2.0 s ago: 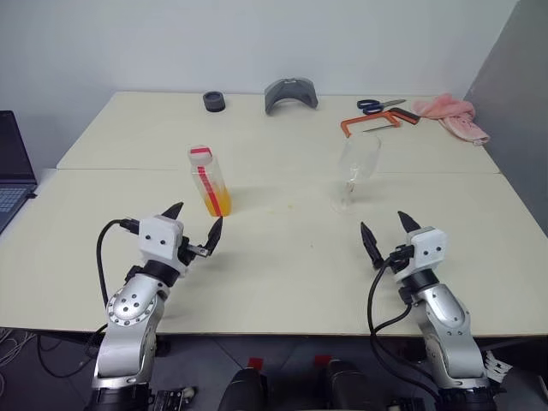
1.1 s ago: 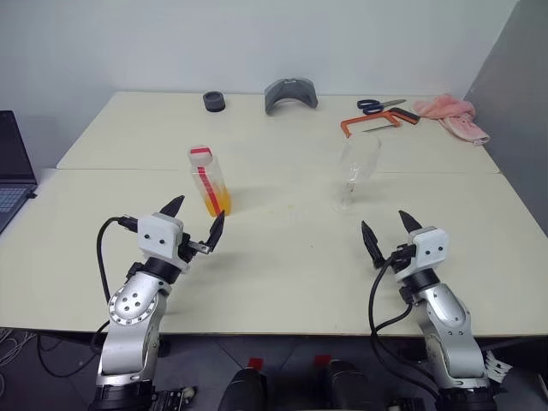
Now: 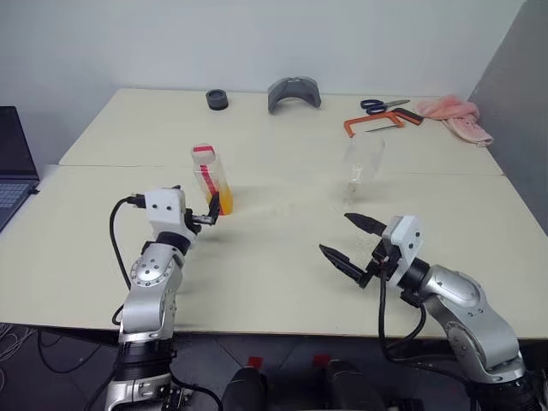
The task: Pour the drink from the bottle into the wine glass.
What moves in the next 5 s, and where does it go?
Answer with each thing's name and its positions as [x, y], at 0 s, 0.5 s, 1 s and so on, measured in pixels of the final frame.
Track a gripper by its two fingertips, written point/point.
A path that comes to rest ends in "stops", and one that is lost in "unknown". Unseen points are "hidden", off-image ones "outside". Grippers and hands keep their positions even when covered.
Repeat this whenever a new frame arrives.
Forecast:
clear bottle of orange drink: [211, 182] [211, 182] [211, 182] [211, 182] [211, 182] [211, 182] [214, 182] [218, 186] [258, 196] [311, 224] [330, 235]
bottle cap with red stripe: [202, 153] [202, 153] [202, 153] [202, 153] [202, 153] [202, 153] [205, 153] [208, 158] [249, 167] [313, 194] [337, 209]
left gripper: [179, 185]/[218, 192] [188, 175]/[227, 178] [194, 170]/[233, 172] [194, 167]/[233, 169] [195, 166]/[234, 167] [194, 160]/[233, 161] [198, 157]/[227, 157] [203, 160]/[229, 161] [251, 167]/[274, 174] [323, 195]/[336, 215] [348, 210]/[357, 235]
right gripper: [319, 244]/[344, 214] [315, 240]/[339, 208] [306, 243]/[329, 209] [302, 240]/[325, 206] [302, 240]/[325, 206] [302, 241]/[325, 206] [302, 243]/[324, 208] [300, 245]/[322, 209] [306, 240]/[330, 205] [322, 232]/[351, 193] [313, 221]/[345, 189]

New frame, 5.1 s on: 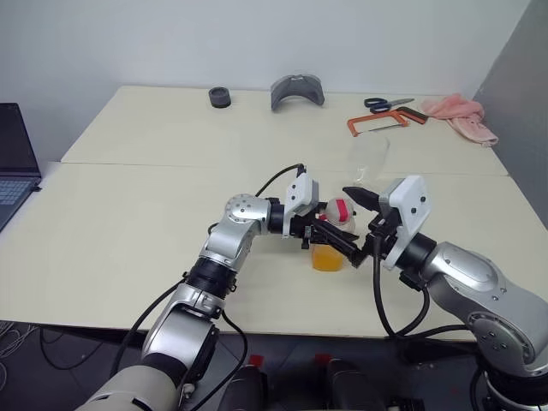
clear bottle of orange drink: [332, 236] [330, 230] [326, 224] [324, 219] [327, 218] [327, 217] [327, 223] [328, 225] [330, 223] [327, 223] [327, 227]
bottle cap with red stripe: [339, 211] [337, 206] [334, 200] [332, 195] [333, 191] [333, 190] [333, 197] [336, 198] [337, 195] [330, 199] [333, 202]
left gripper: [350, 212]/[360, 237] [346, 207]/[355, 232] [341, 202]/[349, 227] [338, 198]/[345, 222] [341, 197]/[351, 218] [341, 196]/[350, 218] [341, 201]/[349, 225] [343, 203]/[351, 227] [344, 201]/[353, 224] [341, 203]/[348, 227] [342, 205]/[349, 229]
right gripper: [310, 219]/[342, 188] [318, 220]/[345, 187] [326, 220]/[346, 184] [329, 216]/[348, 181] [315, 194]/[351, 172] [317, 193]/[344, 181] [324, 208]/[341, 181] [326, 206]/[347, 179] [319, 195]/[355, 177] [314, 207]/[329, 186] [326, 223]/[338, 185]

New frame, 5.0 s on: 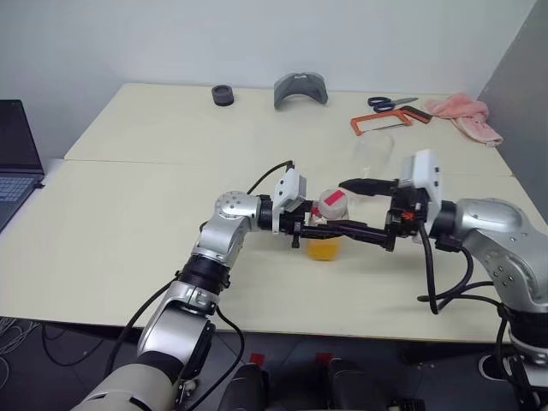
right gripper: [326, 223]/[338, 185] [319, 202]/[346, 179] [317, 200]/[337, 181] [318, 210]/[331, 185] [321, 207]/[341, 182] [325, 204]/[351, 179] [329, 205]/[357, 180] [335, 207]/[363, 183] [340, 207]/[367, 183] [343, 213]/[371, 185] [343, 225]/[372, 188]

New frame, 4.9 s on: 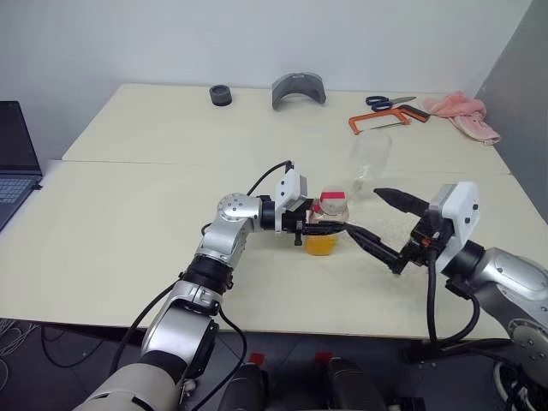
clear bottle of orange drink: [326, 223] [330, 224] [330, 226] [328, 225] [317, 217] [300, 203] [266, 178] [234, 173] [201, 169] [194, 168] [193, 168]
bottle cap with red stripe: [333, 199] [337, 198] [337, 199] [336, 199] [353, 213] [385, 239] [406, 258] hidden hidden hidden [406, 258]
left gripper: [341, 203]/[349, 226] [344, 203]/[353, 227] [344, 205]/[352, 229] [343, 205]/[351, 229] [329, 197]/[340, 218] [308, 182]/[322, 200] [265, 158]/[285, 169] [229, 154]/[252, 161] [193, 150]/[220, 153] [185, 170]/[219, 177] [192, 205]/[224, 216]
right gripper: [345, 227]/[373, 190] [337, 218]/[365, 181] [321, 213]/[346, 180] [321, 206]/[337, 184] [337, 220]/[354, 199] [367, 246]/[392, 225] [372, 254]/[400, 227] [318, 236]/[345, 208] [264, 218]/[290, 190] [273, 220]/[299, 197] [305, 231]/[333, 214]

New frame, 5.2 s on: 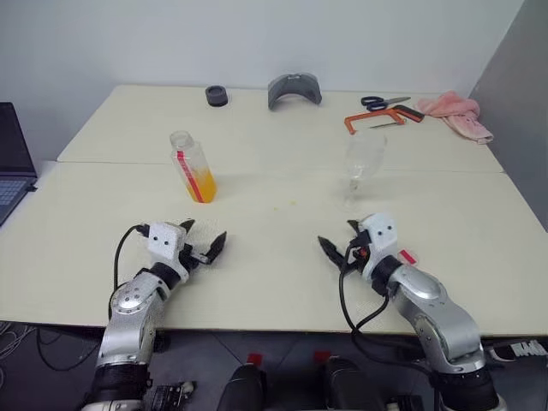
clear wine glass: [359, 170] [359, 170] [357, 165] [307, 168] [271, 178] [270, 184] stops
left gripper: [194, 219]/[226, 231] [228, 203]/[253, 227] [231, 196]/[256, 223] [210, 204]/[238, 230] [191, 202]/[222, 227] [185, 187]/[217, 212] [187, 175]/[221, 199] [181, 180]/[217, 199] [161, 191]/[200, 201] [165, 170]/[202, 180] [172, 157]/[208, 167]
right gripper: [318, 235]/[347, 221] [333, 196]/[366, 191] [337, 184]/[357, 181] [295, 192]/[305, 189] [265, 203]/[275, 197] [260, 212]/[276, 201] [267, 224]/[289, 204] [287, 239]/[307, 212] [300, 262]/[314, 223] [300, 245]/[319, 207] [298, 241]/[317, 202]

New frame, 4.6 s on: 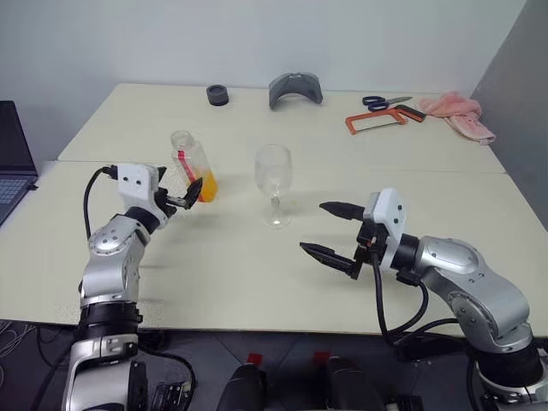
clear bottle of orange drink: [193, 168] [193, 168] [198, 167] [221, 152] [231, 137] [237, 127] [239, 122] [240, 116] [238, 114] [235, 109] [233, 102]
left gripper: [166, 166]/[203, 176] [174, 155]/[210, 164] [182, 152]/[207, 158] [209, 140]/[233, 147] [232, 121]/[242, 142] [246, 110]/[247, 140] [249, 109]/[246, 139] [253, 108]/[245, 138] [250, 105]/[242, 135] [249, 100]/[239, 131] [247, 92]/[237, 125]
right gripper: [300, 243]/[319, 205] [297, 241]/[317, 201] [297, 239]/[318, 199] [314, 212]/[341, 177] [314, 203]/[342, 171] [315, 197]/[343, 168] [315, 200]/[343, 171] [314, 203]/[342, 174] [310, 209]/[337, 177] [308, 211]/[334, 177] [307, 211]/[332, 177]

